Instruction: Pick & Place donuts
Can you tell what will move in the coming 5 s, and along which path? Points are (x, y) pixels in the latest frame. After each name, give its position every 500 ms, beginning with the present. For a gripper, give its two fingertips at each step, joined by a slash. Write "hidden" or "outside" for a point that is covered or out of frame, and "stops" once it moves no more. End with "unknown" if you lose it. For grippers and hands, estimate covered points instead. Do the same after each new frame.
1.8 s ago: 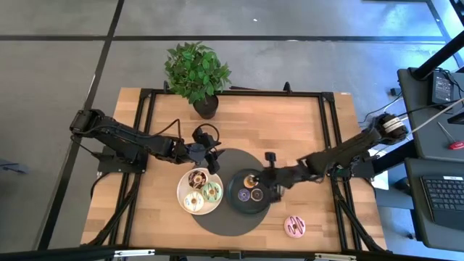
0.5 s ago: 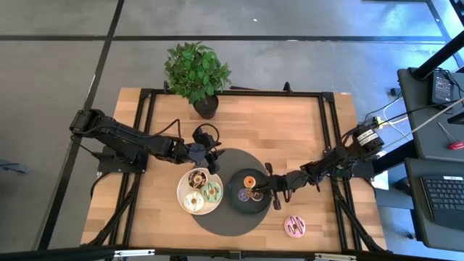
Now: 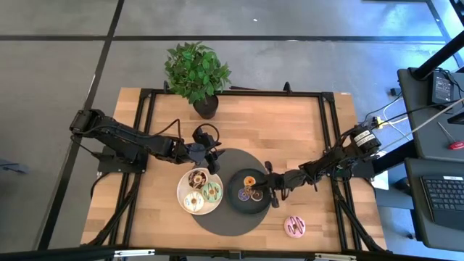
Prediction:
pink striped donut: (294, 226) (294, 226) (294, 226) (294, 226) (294, 226) (294, 226) (294, 226) (294, 222) (293, 212) (258, 189) (228, 167)
robot's left gripper: (222, 144)/(225, 150) (222, 144)/(225, 150) (222, 146)/(225, 152) (222, 146)/(225, 152) (222, 146)/(225, 152) (222, 146)/(225, 152) (222, 145)/(225, 152) (222, 145)/(225, 152) (222, 147)/(225, 153) (211, 150)/(214, 156) (210, 162)/(212, 169)
robot's right gripper: (251, 189)/(251, 187) (252, 190)/(251, 185) (254, 190)/(253, 183) (278, 213)/(274, 207) (289, 219)/(287, 213) (295, 222)/(293, 216) (294, 222)/(292, 216) (294, 221)/(294, 220) (292, 206)/(292, 206) (253, 175)/(253, 175) (232, 161)/(232, 161)

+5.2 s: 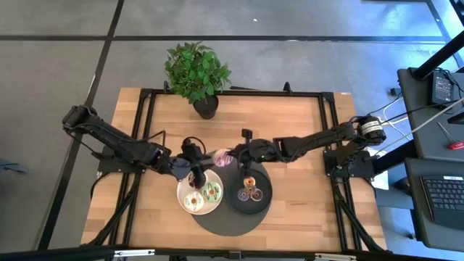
pink striped donut: (223, 157) (223, 155) (223, 154) (223, 154) (220, 155) (220, 155) (221, 155) (220, 157) (215, 167) (208, 178) (202, 190)
robot's left gripper: (211, 158)/(214, 164) (213, 148)/(216, 154) (214, 151)/(217, 158) (214, 151)/(218, 159) (214, 148)/(217, 155) (213, 147)/(217, 155) (215, 150)/(216, 153) (215, 154)/(215, 154) (203, 174)/(203, 174) (199, 187)/(199, 187) (198, 187)/(198, 187)
robot's right gripper: (228, 154)/(228, 153) (225, 152)/(225, 152) (225, 152)/(225, 152) (225, 152)/(225, 152) (225, 156)/(225, 156) (224, 157)/(224, 156) (224, 156)/(224, 156) (224, 159)/(224, 156) (242, 153)/(242, 144) stops

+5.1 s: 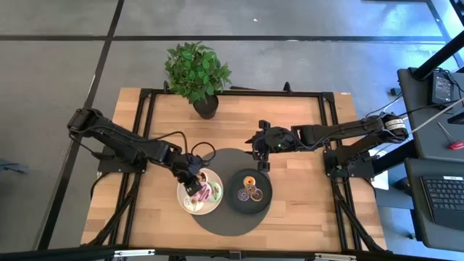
robot's left gripper: (197, 187)/(197, 187) (197, 185)/(198, 186) (195, 186)/(197, 188) (193, 187)/(196, 192) (192, 186)/(196, 190) (190, 179)/(193, 183) (207, 159)/(207, 166) (192, 146)/(190, 153) (180, 141)/(177, 148) (180, 134)/(179, 140) (182, 130)/(182, 136)
robot's right gripper: (245, 152)/(246, 143) (245, 152)/(246, 143) (246, 152)/(247, 144) (248, 153)/(248, 144) (250, 154)/(250, 145) (256, 156)/(256, 148) (277, 156)/(278, 148) (286, 155)/(286, 147) (292, 150)/(292, 142) stops

